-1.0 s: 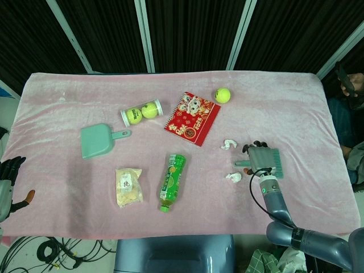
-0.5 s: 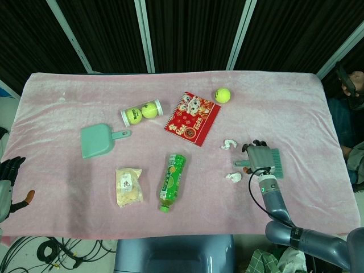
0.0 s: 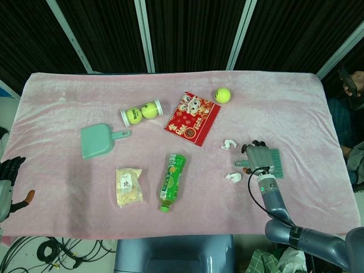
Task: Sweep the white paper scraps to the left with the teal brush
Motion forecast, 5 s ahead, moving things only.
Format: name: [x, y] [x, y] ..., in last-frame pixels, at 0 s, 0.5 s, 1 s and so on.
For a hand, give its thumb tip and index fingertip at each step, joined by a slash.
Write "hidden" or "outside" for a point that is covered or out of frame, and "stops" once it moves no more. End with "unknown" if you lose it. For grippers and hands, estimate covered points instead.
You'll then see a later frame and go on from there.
teal brush: [260, 163] [260, 163] [260, 163] [260, 163] [258, 167] [255, 177] [247, 185] [227, 177] [218, 162] [235, 145] [252, 141]
crumpled white paper scrap: [234, 177] [234, 177] [234, 177] [234, 177] [234, 177] [234, 177] [234, 177] hidden hidden [215, 171] [215, 171]
right robot hand: [243, 168]/[242, 152] [244, 168]/[243, 155] [243, 167]/[243, 159] [243, 165]/[243, 159] [243, 164]/[245, 160] [245, 172]/[247, 168] [238, 177]/[240, 173] [218, 170]/[221, 167] [212, 155]/[215, 152] [229, 137]/[232, 134] [243, 134]/[246, 131]

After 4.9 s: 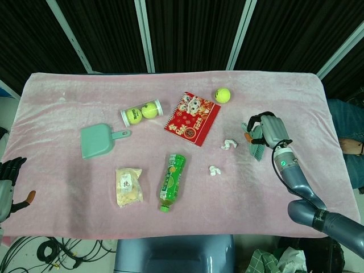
teal brush: [254, 141] [242, 142] [221, 148] [203, 158] [221, 158] [241, 152] [255, 153] [256, 161] [251, 162] stops
crumpled white paper scrap: [215, 171] [215, 171] [215, 171] [206, 171] stops
twisted white paper scrap: [229, 144] [229, 144] hidden [195, 147] [191, 149] stops
right robot hand: [246, 134]/[249, 131] [233, 135]/[237, 132] [214, 143]/[218, 140] [197, 155]/[201, 151] [212, 153]/[216, 150] [231, 149]/[233, 146] [243, 152]/[245, 148] [242, 162]/[239, 150] [241, 162]/[233, 135] [262, 166]/[260, 133] [283, 178]/[286, 143]

